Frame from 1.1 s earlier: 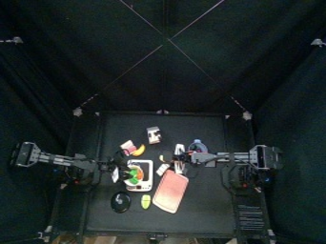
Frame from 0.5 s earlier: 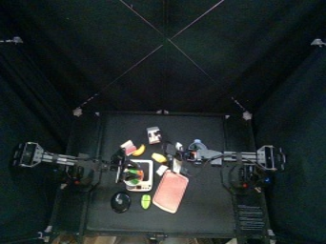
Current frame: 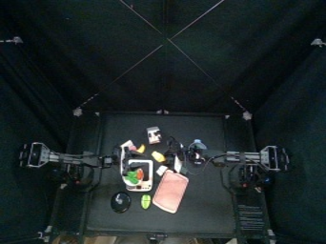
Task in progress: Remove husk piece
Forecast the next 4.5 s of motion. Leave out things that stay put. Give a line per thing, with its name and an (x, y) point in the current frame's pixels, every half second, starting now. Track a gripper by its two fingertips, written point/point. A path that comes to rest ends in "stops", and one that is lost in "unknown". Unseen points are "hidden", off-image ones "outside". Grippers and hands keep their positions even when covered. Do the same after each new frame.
yellow toy corn cob: (158, 156) (159, 160) (160, 164) (161, 168) (162, 167) stops
robot's left gripper: (144, 154)/(143, 165) (150, 156)/(150, 168) (154, 161)/(152, 173) (155, 163)/(153, 175) (158, 163)/(156, 175) (158, 163)/(157, 172) (158, 160)/(157, 168) (158, 159)/(157, 165) (157, 158)/(157, 164) (156, 157)/(156, 162)
robot's right gripper: (161, 163)/(162, 156) (163, 171)/(163, 162) (164, 175)/(165, 165) stops

